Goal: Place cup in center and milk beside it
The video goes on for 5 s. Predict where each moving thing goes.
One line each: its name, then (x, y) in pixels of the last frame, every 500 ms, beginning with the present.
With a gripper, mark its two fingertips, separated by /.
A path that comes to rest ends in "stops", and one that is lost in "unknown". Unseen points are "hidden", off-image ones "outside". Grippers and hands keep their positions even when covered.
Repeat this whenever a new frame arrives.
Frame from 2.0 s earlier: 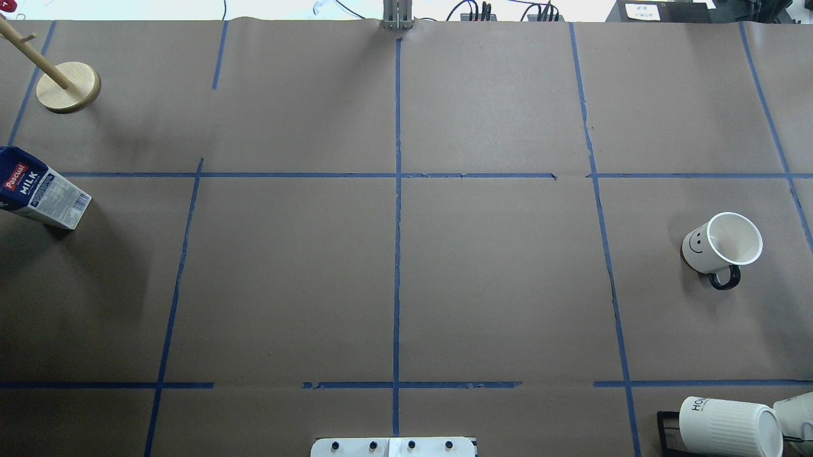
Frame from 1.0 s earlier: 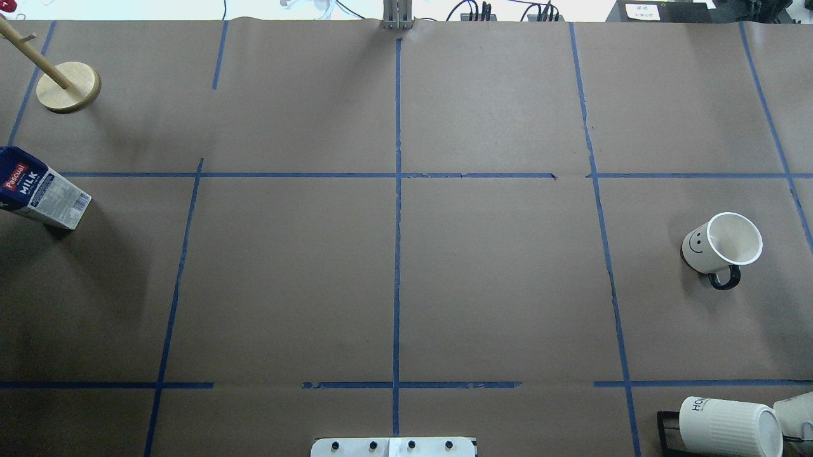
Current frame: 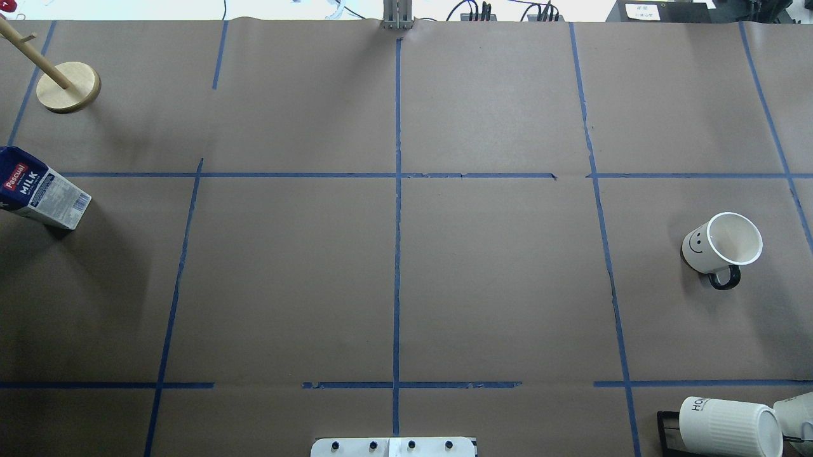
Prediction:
white mug with black handle: (722, 246) (722, 246) (722, 246) (722, 246) (683, 236) (559, 207) (423, 177) (412, 181) stops
robot's left gripper: outside outside outside outside outside outside outside outside outside outside/(29, 177) outside/(35, 167)
robot's right gripper: outside (783, 203)/outside (725, 225)/(767, 225) (732, 233)/(747, 233) (646, 218)/(649, 218) (497, 187)/(500, 187) (444, 176)/(447, 177) (427, 177)/(440, 179) (482, 141)/(526, 152) (567, 143)/(612, 151) (564, 154)/(609, 160)

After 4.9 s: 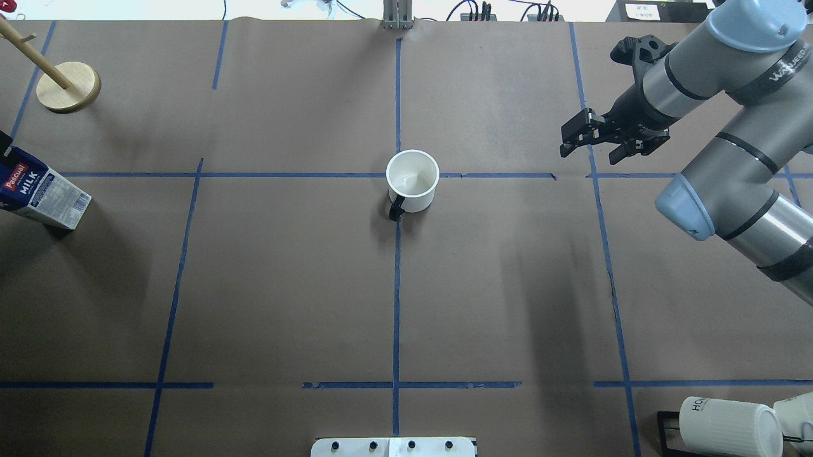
blue and white milk carton: (39, 189) (39, 189) (39, 189) (39, 189) (47, 187) (145, 151) (291, 157) (350, 168) (362, 169) stops
robot's left gripper: outside/(35, 172) outside/(34, 159) outside/(31, 169) outside/(41, 181) (15, 177)/(46, 182) (96, 131)/(116, 130) (284, 143)/(306, 138) (350, 157)/(372, 154) (357, 161)/(378, 158) (341, 142)/(389, 134) (230, 100)/(284, 92)
robot's right gripper: (565, 152)/(610, 159) (561, 158)/(606, 163) (559, 159)/(604, 165) (557, 162)/(602, 167) (556, 162)/(601, 168) (588, 163)/(634, 169) (642, 166)/(689, 171) (645, 166)/(692, 171) (643, 166)/(690, 171) (643, 166)/(689, 171) (664, 151)/(710, 155)

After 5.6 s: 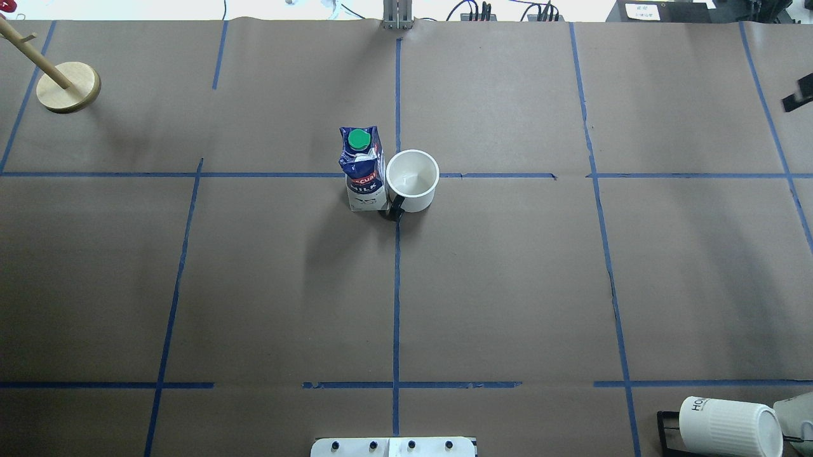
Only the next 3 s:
robot's left gripper: outside/(19, 109) outside outside outside outside outside outside
robot's right gripper: (782, 108)/outside outside outside outside outside outside outside

